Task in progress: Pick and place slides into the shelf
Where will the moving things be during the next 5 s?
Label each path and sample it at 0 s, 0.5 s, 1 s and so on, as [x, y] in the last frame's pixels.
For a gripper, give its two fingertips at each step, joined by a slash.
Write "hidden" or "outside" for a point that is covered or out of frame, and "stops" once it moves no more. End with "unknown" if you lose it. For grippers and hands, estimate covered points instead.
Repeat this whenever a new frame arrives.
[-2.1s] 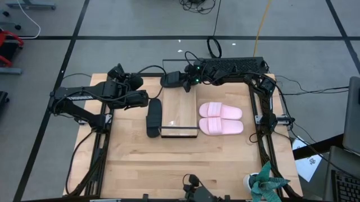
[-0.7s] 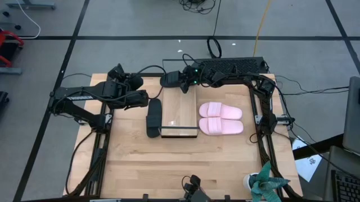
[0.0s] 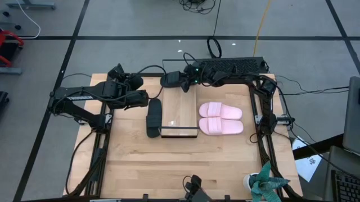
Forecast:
robot's left gripper: [133, 74]/[134, 75] [133, 75]/[134, 76] [133, 75]/[134, 76] [139, 94]/[139, 95] [142, 117]/[143, 118] [145, 131]/[146, 132] [148, 138]/[148, 139] [150, 139]/[151, 140] [148, 135]/[149, 136] [146, 134]/[147, 135] [145, 130]/[147, 135]
robot's right gripper: [177, 81]/[180, 75] [179, 82]/[183, 76] [176, 91]/[177, 83] [177, 96]/[178, 85] [190, 88]/[192, 78] [195, 82]/[198, 71] [195, 82]/[198, 72] [195, 82]/[198, 72] [195, 83]/[198, 72] [195, 83]/[199, 73] [194, 87]/[197, 77]

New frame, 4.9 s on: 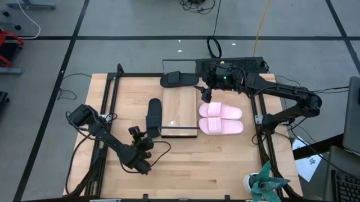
black slide sandal: [154, 118] [154, 118] [154, 116] [154, 114] [154, 113] [154, 113] [154, 113] [154, 113] [153, 111] [153, 110] [151, 108]
robot's left gripper: [146, 131]/[148, 136] [147, 126]/[150, 131] [148, 121]/[150, 126] [149, 121]/[151, 126] [147, 119]/[150, 124] [150, 119]/[153, 124] [150, 121]/[152, 127] [150, 119]/[152, 124] [149, 119]/[151, 124] [147, 114]/[150, 119] [147, 113]/[147, 113]
robot's right gripper: [194, 86]/[197, 76] [193, 90]/[196, 79] [193, 90]/[196, 79] [193, 90]/[196, 79] [193, 90]/[196, 79] [193, 90]/[196, 80] [193, 90]/[196, 80] [192, 94]/[195, 84] [190, 92]/[193, 82] [188, 94]/[191, 84] [188, 94]/[190, 84]

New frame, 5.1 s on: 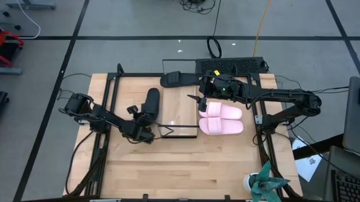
black slide sandal: [150, 107] [139, 108] [142, 102] [149, 93] [156, 84] [161, 81] [164, 81] [165, 82] [166, 81] [168, 83] [169, 83]
robot's left gripper: [144, 111]/[144, 112] [130, 107]/[130, 107] [135, 106]/[135, 106] [140, 90]/[140, 90] [147, 85]/[147, 85] [151, 84]/[151, 84] [154, 85]/[154, 85] [154, 85]/[154, 85] [155, 84]/[155, 84] [159, 86]/[159, 86] [159, 86]/[159, 86]
robot's right gripper: [188, 95]/[190, 84] [188, 94]/[190, 84] [188, 94]/[190, 84] [188, 93]/[191, 82] [195, 90]/[193, 79] [201, 75]/[198, 68] [188, 85]/[184, 76] [181, 86]/[178, 75] [178, 85]/[176, 74] [177, 85]/[175, 75] [179, 87]/[177, 78]

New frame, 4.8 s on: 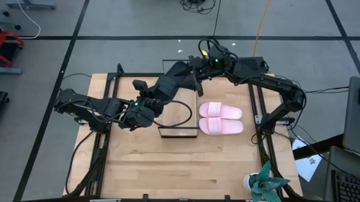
black slide sandal: [168, 84] [169, 83] [172, 83] [177, 76] [180, 79] [180, 88] [176, 96] [178, 93] stops
robot's left gripper: [159, 86]/[159, 86] [159, 85]/[159, 85] [160, 85]/[160, 85] [149, 77]/[150, 78] [137, 71]/[140, 73] [137, 71]/[140, 73] [139, 69]/[142, 71] [138, 67]/[140, 69] stops
robot's right gripper: [178, 85]/[176, 76] [179, 90]/[176, 80] [177, 91]/[176, 89] [177, 79]/[177, 79] [176, 83]/[176, 83] [178, 92]/[178, 92] [173, 97]/[173, 97] stops

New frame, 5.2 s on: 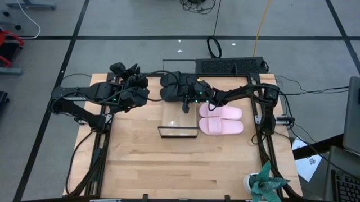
robot's right gripper: [174, 96]/[174, 96] [172, 98]/[172, 97] [174, 95]/[174, 95] [177, 96]/[177, 96] [178, 96]/[178, 95] [177, 94]/[178, 93] [177, 95]/[178, 92] [177, 95]/[178, 92] [176, 97]/[178, 92] [176, 97]/[178, 92] [177, 96]/[179, 89]

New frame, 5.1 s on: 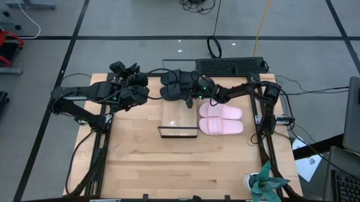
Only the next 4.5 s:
pink slide sandal: [220, 111] [220, 111] [220, 111] [220, 111] [219, 111] [219, 110] [222, 105] [219, 98] [199, 94] [185, 101]
robot's right gripper: [177, 96]/[180, 89] [179, 92]/[182, 85] [191, 94]/[195, 87] [213, 107]/[218, 102] [213, 113]/[219, 110] [210, 112]/[214, 111] [211, 108]/[211, 108] [214, 96]/[214, 96] [196, 94]/[196, 94] [178, 104]/[178, 104]

